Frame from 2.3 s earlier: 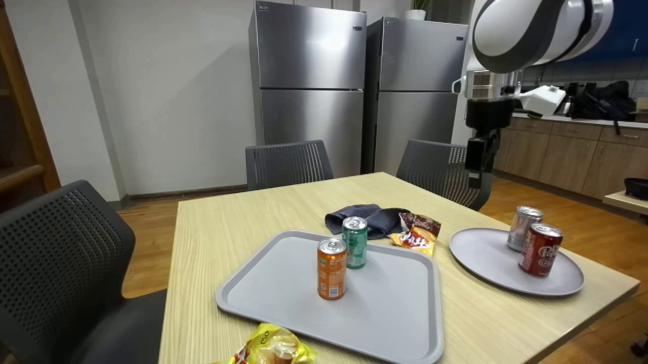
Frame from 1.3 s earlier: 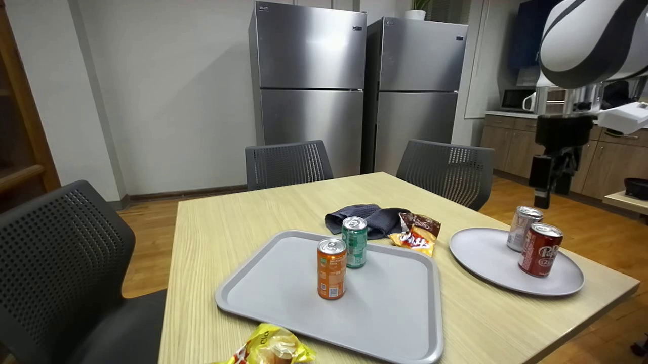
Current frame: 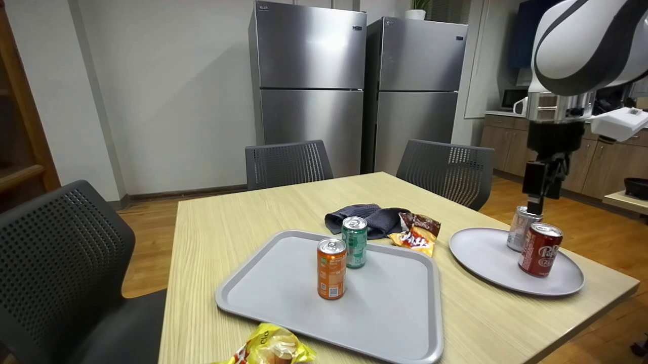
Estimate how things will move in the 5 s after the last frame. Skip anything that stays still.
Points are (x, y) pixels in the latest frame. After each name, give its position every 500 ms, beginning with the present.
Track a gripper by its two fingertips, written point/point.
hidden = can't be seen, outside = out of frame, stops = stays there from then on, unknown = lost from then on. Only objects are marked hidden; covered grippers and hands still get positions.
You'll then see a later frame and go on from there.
red Dr Pepper can: (541, 250) (541, 250) (541, 250) (541, 250) (541, 250) (541, 250) (541, 250) (541, 250) (533, 246) (521, 241) (509, 235)
gripper: (551, 198)/(537, 213) (554, 204)/(540, 219) (567, 212)/(551, 227) (563, 218)/(548, 231) (556, 223)/(542, 235) (552, 230)/(538, 243) (550, 233)/(537, 246) (547, 238)/(538, 247) (547, 237)/(538, 246) (539, 229)/(534, 240) (516, 221)/(512, 233)

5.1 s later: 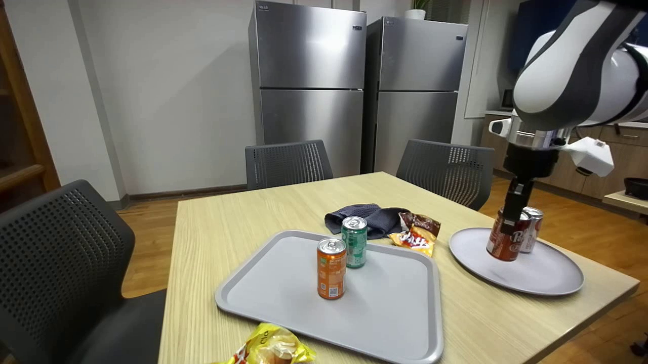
red Dr Pepper can: (507, 235) (474, 240) (442, 247) (417, 259) (407, 270) (406, 282) (408, 290) (408, 294) (408, 296) stops
gripper: (512, 221)/(509, 233) (478, 223)/(477, 238) (440, 231)/(440, 247) (418, 240)/(418, 259) (408, 251)/(406, 271) (407, 262)/(405, 284) (408, 269)/(407, 292) (409, 271)/(408, 296) (409, 273)/(409, 300) (411, 262)/(413, 300) (418, 241)/(421, 275)

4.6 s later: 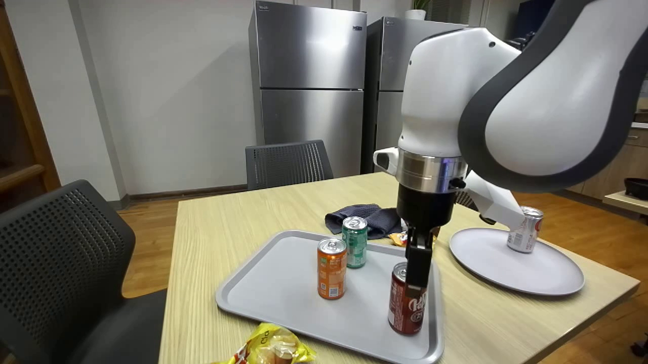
gripper: (412, 257)/(413, 295) (419, 237)/(423, 271) (446, 211)/(445, 237) (500, 199)/(490, 218) (544, 192)/(524, 207) (568, 193)/(541, 205) (568, 194)/(541, 206) (570, 199)/(540, 209) (562, 208)/(526, 212) (555, 213)/(516, 213) (554, 217)/(516, 215)

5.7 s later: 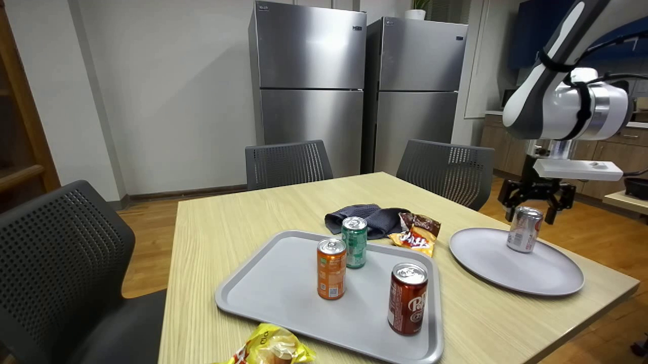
silver soda can: (524, 230) (522, 230) (517, 224) (505, 215) (481, 212) (456, 218) (435, 229) (424, 246) (418, 254) (414, 259) (410, 260)
gripper: (548, 223)/(512, 222) (539, 226)/(514, 225) (535, 224)/(511, 225) (522, 207)/(500, 210) (495, 204)/(475, 208) (470, 209)/(451, 214) (446, 220)/(428, 227) (435, 236)/(418, 245) (428, 244)/(412, 253) (425, 248)/(408, 257) (421, 248)/(404, 257)

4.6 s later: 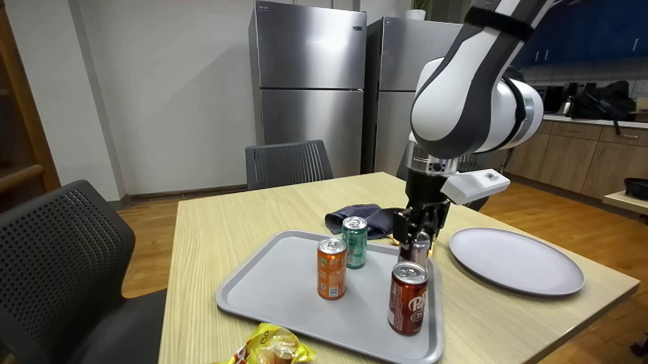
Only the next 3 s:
gripper: (424, 248)/(407, 258) (420, 248)/(403, 258) (419, 247)/(400, 260) (422, 233)/(398, 248) (427, 213)/(403, 227) (455, 189)/(430, 203) (490, 180)/(463, 193)

